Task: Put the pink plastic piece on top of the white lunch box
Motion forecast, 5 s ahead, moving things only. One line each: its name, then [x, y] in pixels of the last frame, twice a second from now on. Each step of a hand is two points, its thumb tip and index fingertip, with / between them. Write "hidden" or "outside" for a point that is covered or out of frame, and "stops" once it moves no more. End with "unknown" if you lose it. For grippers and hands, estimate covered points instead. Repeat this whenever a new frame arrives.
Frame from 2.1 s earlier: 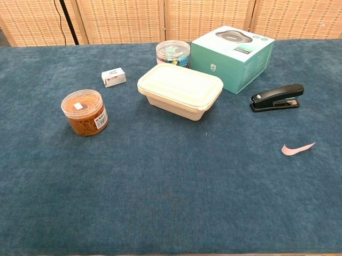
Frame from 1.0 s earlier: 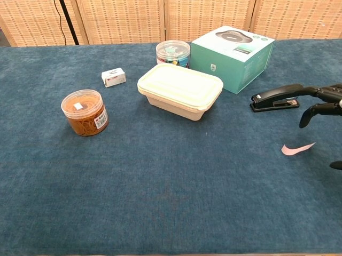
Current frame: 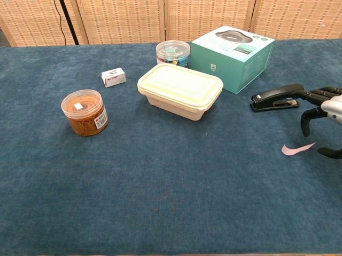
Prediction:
pink plastic strip: [297, 150] [297, 150] [297, 150] [297, 150] [297, 148] [285, 126] [259, 92] [213, 72] [193, 68] [192, 74] [190, 80]
right robot hand: [318, 150]/[306, 136] [316, 153]/[307, 140] [312, 150]/[309, 143] [310, 147]/[311, 144] [310, 146]/[312, 143] [298, 123]/[301, 120] [274, 89]/[276, 84] [228, 67]/[229, 63] [208, 64]/[208, 60] [206, 71]/[204, 67] [200, 77]/[198, 73]

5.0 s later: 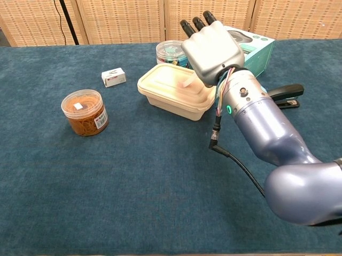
left robot hand: outside outside outside outside [25, 67]/[37, 17] [98, 81]/[109, 45] [158, 92]/[157, 62] [177, 99]/[173, 69] [186, 107]/[180, 77] [191, 114]/[186, 84] [186, 114]/[181, 85]
right robot hand: [200, 77]/[198, 73] [218, 51]/[215, 38] [272, 38]/[274, 6] [338, 70]/[341, 29] outside outside outside outside outside outside outside

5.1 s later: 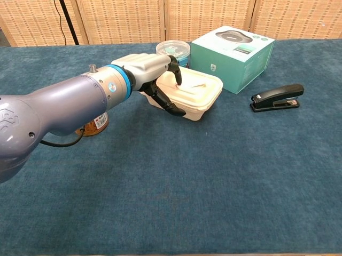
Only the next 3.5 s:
left robot hand: [185, 114]/[180, 85] [183, 117]/[179, 87] [181, 121]/[179, 89] [176, 115]/[173, 85] [180, 117]/[176, 87] [181, 114]/[177, 84] [154, 90]/[155, 51] [71, 76]/[87, 7]

